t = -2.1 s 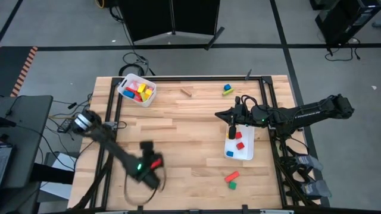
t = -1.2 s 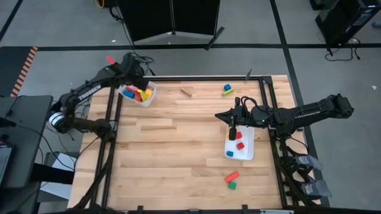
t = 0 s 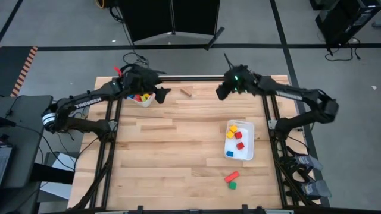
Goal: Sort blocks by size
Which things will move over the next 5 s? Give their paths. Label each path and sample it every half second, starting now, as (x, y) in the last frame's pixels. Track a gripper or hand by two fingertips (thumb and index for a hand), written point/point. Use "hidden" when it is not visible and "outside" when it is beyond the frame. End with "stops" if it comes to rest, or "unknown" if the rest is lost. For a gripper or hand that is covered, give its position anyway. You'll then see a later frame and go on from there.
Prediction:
blue cube: hidden hidden hidden hidden hidden (237, 107) (243, 139) hidden hidden hidden hidden
operator's hand: outside outside outside outside outside outside outside outside (169, 210)/(174, 193) (167, 212)/(172, 201) outside
robot's left gripper: (163, 81)/(171, 89) (167, 85)/(173, 94) (168, 87)/(174, 95) (168, 87)/(174, 95) (174, 93)/(180, 101) (185, 94)/(188, 104) (185, 88)/(187, 98) (186, 86)/(186, 97) (186, 86)/(184, 96) (184, 93)/(183, 99) (185, 97)/(185, 99)
robot's right gripper: (218, 87)/(222, 84) (220, 88)/(228, 83) (223, 92)/(230, 87) (223, 90)/(227, 88) (217, 86)/(220, 82) (234, 109)/(236, 105) (242, 142)/(244, 135) (236, 150)/(238, 139) (234, 151)/(236, 141) stops

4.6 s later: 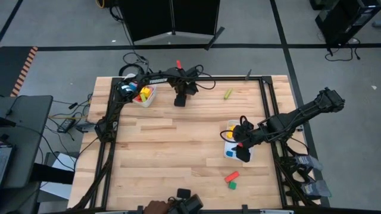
robot's left gripper: (183, 95)/(183, 98) (187, 95)/(187, 97) (172, 84)/(173, 86) (139, 89)/(141, 90) (132, 87)/(138, 89) (141, 79)/(149, 83) (148, 82)/(156, 87) (151, 83)/(158, 88) (153, 84)/(160, 90) (146, 78)/(153, 84) (147, 80)/(154, 87)
robot's right gripper: (233, 150)/(235, 140) (231, 150)/(233, 140) (226, 143)/(228, 134) (218, 119)/(222, 111) (219, 101)/(226, 96) (218, 97)/(227, 93) (222, 96)/(231, 94) (223, 96)/(230, 95) (221, 96)/(223, 96) (183, 88)/(184, 88) (156, 83)/(157, 82)

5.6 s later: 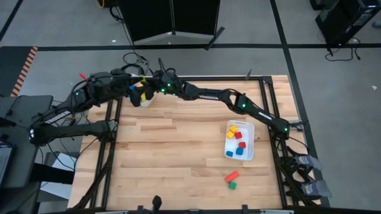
lime green long block: (143, 80) (146, 73) hidden hidden hidden hidden (135, 93) stops
robot's left gripper: (143, 78)/(149, 86) (144, 77)/(150, 84) (144, 76)/(150, 84) (144, 77)/(150, 84) (148, 81)/(153, 89) (163, 97)/(165, 107) (190, 126)/(190, 137) (214, 154)/(214, 167) (226, 174)/(228, 187) stops
robot's right gripper: (141, 82)/(143, 80) (145, 74)/(147, 73) (143, 80)/(147, 76) (137, 88)/(139, 83) (143, 92)/(143, 92) (187, 95)/(187, 95) (224, 118)/(224, 117) (233, 137)/(233, 136) (243, 143)/(243, 143) stops

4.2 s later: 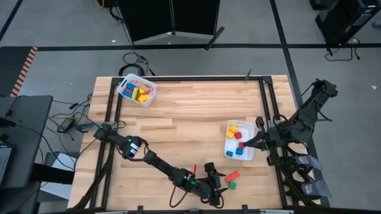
red cylinder: (232, 177) (232, 177) (232, 177) (233, 175) (234, 173) (235, 172) (235, 172) (236, 169) (237, 169) (236, 172) (234, 165)
robot's left gripper: (226, 175)/(229, 188) (224, 173)/(226, 185) (224, 172)/(227, 184) (226, 170)/(228, 182) (227, 165)/(230, 177) (228, 169)/(230, 180) (229, 165)/(232, 176) (230, 165)/(232, 172) (231, 167)/(231, 171) (229, 170)/(230, 175) (229, 165)/(230, 170)

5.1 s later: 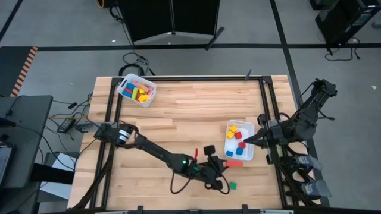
red cylinder: (234, 163) (200, 133) (166, 103) (139, 79) hidden hidden hidden (132, 84) stops
robot's left gripper: (227, 161)/(228, 166) (206, 134)/(208, 138) (159, 97)/(163, 99) (134, 84)/(138, 84) (131, 86)/(134, 86) (128, 87)/(135, 86) (154, 83)/(160, 85) (159, 90)/(165, 93) (162, 96)/(167, 100) (166, 100)/(172, 104) (168, 100)/(174, 105)
robot's right gripper: (245, 141)/(245, 141) (246, 140)/(245, 140) (243, 143)/(243, 142) (228, 151)/(228, 150) (226, 154)/(226, 154) (226, 154)/(226, 150) (233, 178)/(231, 169) (237, 188)/(234, 178) (236, 194)/(230, 181) (237, 192)/(230, 181) (234, 191)/(229, 182)

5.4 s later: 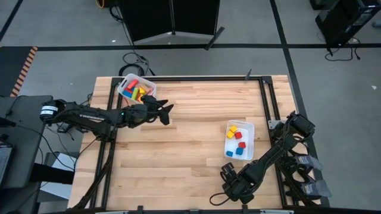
robot's left gripper: (168, 101)/(174, 105) (169, 100)/(174, 104) (170, 101)/(175, 106) (170, 102)/(175, 107) (172, 103)/(176, 110) (163, 110)/(163, 110) (155, 115)/(155, 115) (152, 119)/(152, 119) (152, 122)/(152, 122) (154, 128)/(154, 128) (153, 127)/(153, 128)
robot's right gripper: (234, 190)/(229, 183) (230, 182)/(227, 177) (236, 145)/(234, 139) (243, 142)/(243, 132) (230, 144)/(229, 135) (233, 135)/(233, 135) (248, 128)/(248, 127) (242, 131)/(242, 131) (240, 138)/(240, 138) stops

